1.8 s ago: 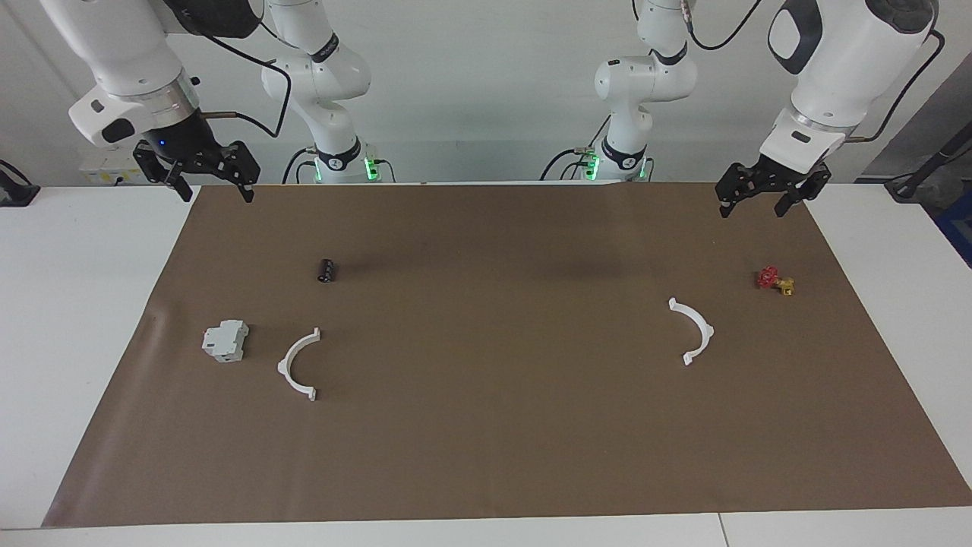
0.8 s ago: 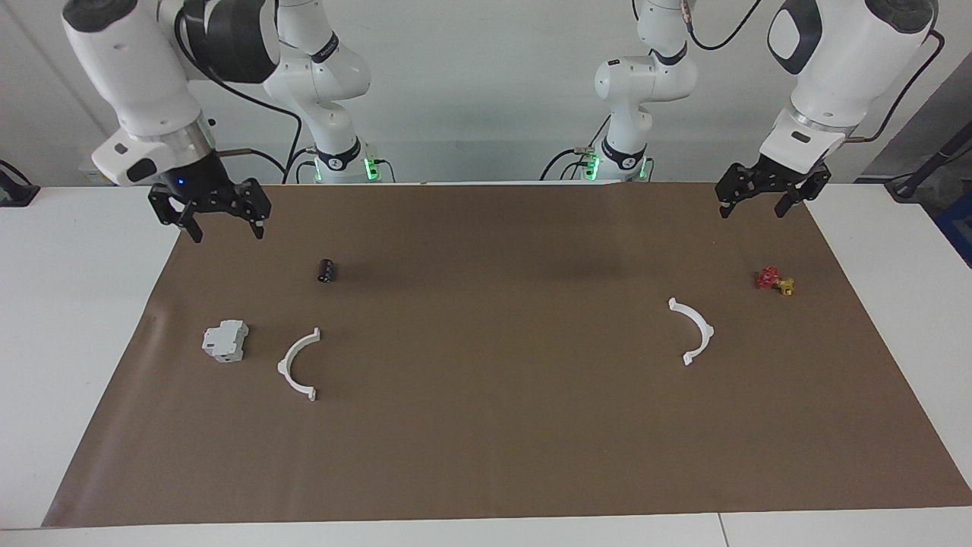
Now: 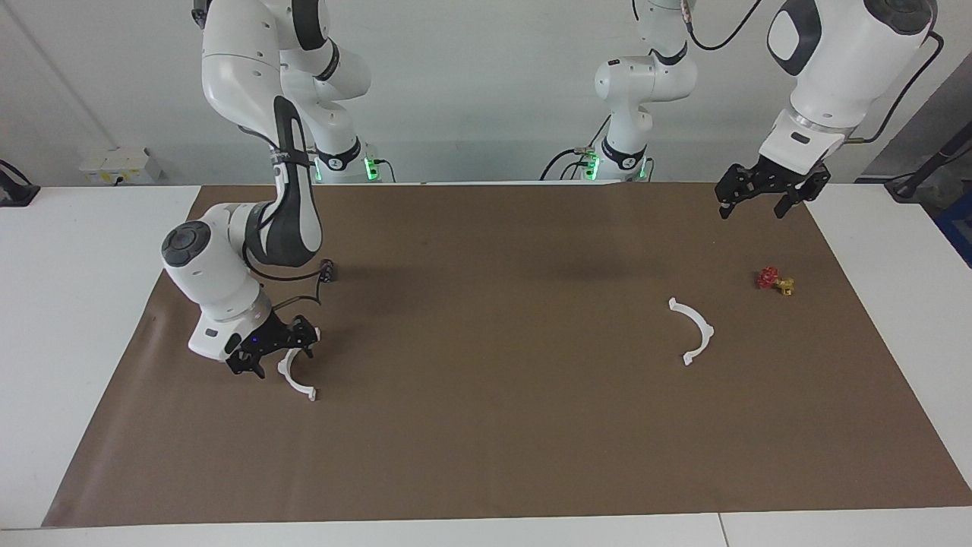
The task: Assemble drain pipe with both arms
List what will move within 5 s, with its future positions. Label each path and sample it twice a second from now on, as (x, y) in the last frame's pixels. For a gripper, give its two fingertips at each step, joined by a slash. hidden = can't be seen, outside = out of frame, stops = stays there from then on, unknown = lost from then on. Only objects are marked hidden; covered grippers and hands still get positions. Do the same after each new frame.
white half-ring pipe clamp: (296, 365) (296, 365) (295, 361) (345, 347) (410, 329) (470, 315) (483, 311) stops
robot's right gripper: (263, 374)/(308, 355) (269, 380)/(303, 365) (276, 375)/(290, 369) (302, 363)/(312, 360) (394, 335)/(403, 333) (453, 319)/(462, 318) (462, 319)/(471, 318) (470, 318)/(479, 317) stops

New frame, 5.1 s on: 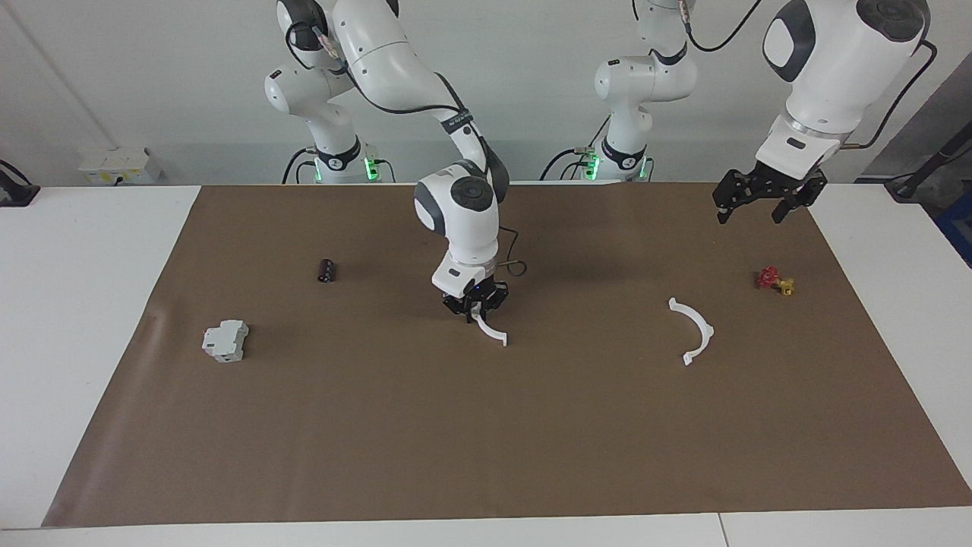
robot's left gripper: (726, 219)/(777, 218) (726, 219)/(777, 218) (729, 231)/(779, 227) (724, 240)/(769, 233) (730, 251)/(770, 240) (698, 304)/(730, 288) (685, 322)/(718, 309) (680, 328)/(717, 321) (686, 330)/(724, 324) (699, 331)/(738, 326) (684, 338)/(719, 328)
robot's right gripper: (469, 321)/(482, 319) (462, 313)/(502, 307) (367, 294)/(416, 295) (260, 246)/(311, 248) (197, 216)/(248, 216) (194, 217)/(250, 217) (200, 221)/(257, 221) (197, 215)/(255, 215) (195, 190)/(254, 188) stops

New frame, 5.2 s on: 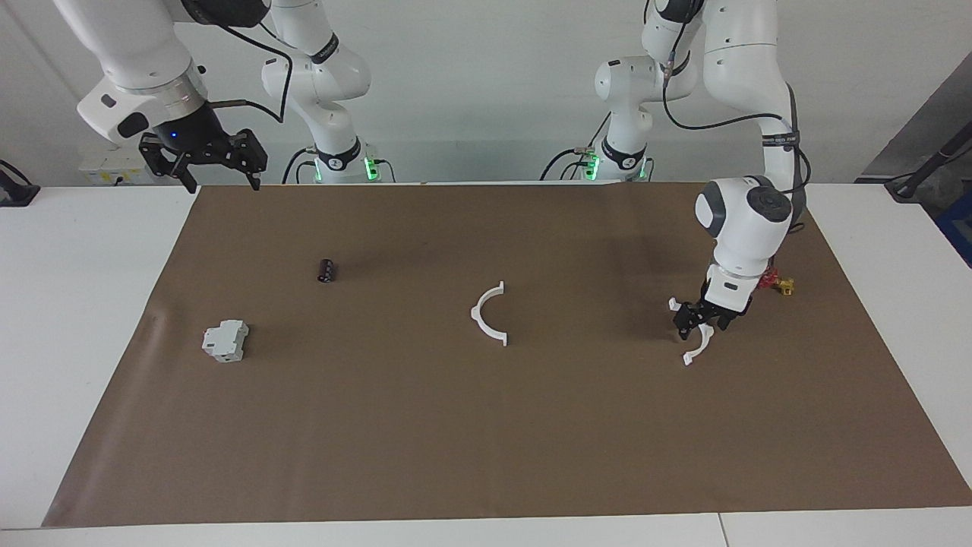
white half-ring pipe clamp: (694, 330) (694, 330) (693, 330) (681, 334) (660, 339) (618, 329) (571, 318) (543, 313) (530, 311) stops
robot's left gripper: (687, 337)/(722, 328) (689, 336)/(726, 328) (691, 337)/(721, 330) (701, 337)/(709, 335) (675, 339)/(682, 336) (629, 329)/(638, 327) (571, 317)/(579, 315) (546, 312)/(554, 311) (536, 313)/(544, 313) stops

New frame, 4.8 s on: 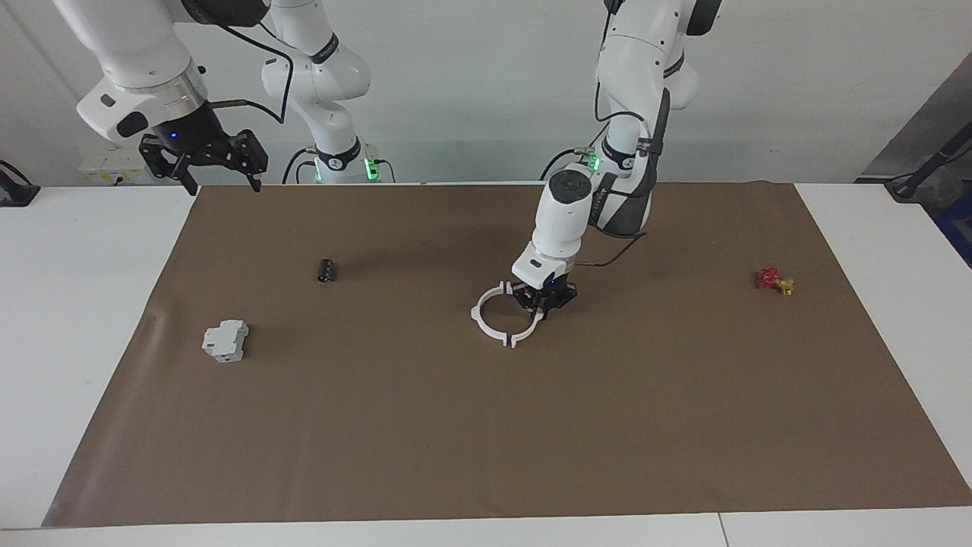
robot's left gripper: (534, 318)/(542, 318) (533, 319)/(542, 319) (529, 317)/(538, 317) (525, 317)/(539, 317) (518, 315)/(543, 316) (521, 317)/(547, 316) (522, 314)/(561, 308) (562, 294)/(602, 284) (652, 284)/(694, 274) (738, 254)/(782, 247) (754, 224)/(800, 216)

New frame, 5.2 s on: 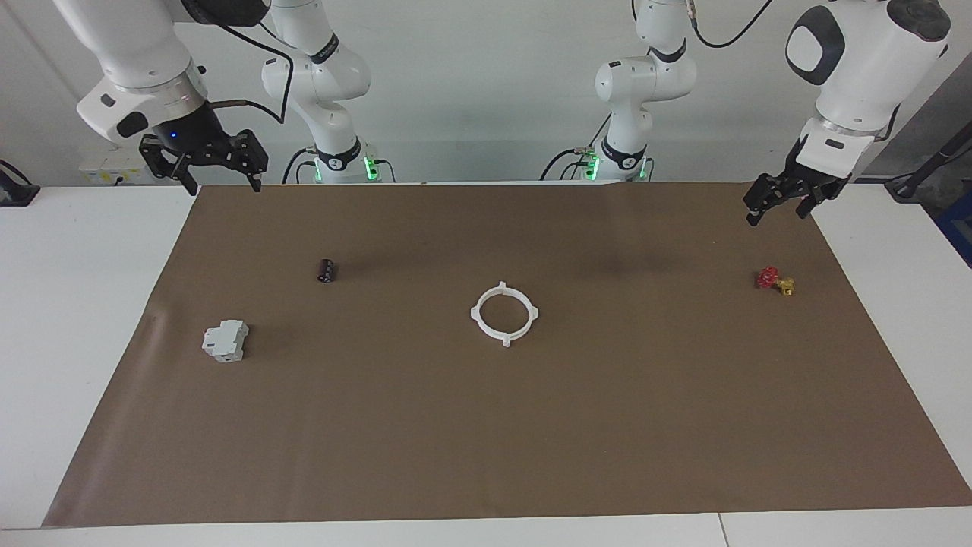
robot's left gripper: (756, 221)/(802, 213) (758, 231)/(806, 225) (756, 247)/(803, 243) (768, 242)/(816, 238) (768, 240)/(818, 239) (769, 239)/(819, 238) (768, 238)/(818, 238) (773, 222)/(825, 222) (776, 202)/(830, 203) (763, 210)/(816, 211) (740, 221)/(791, 218)

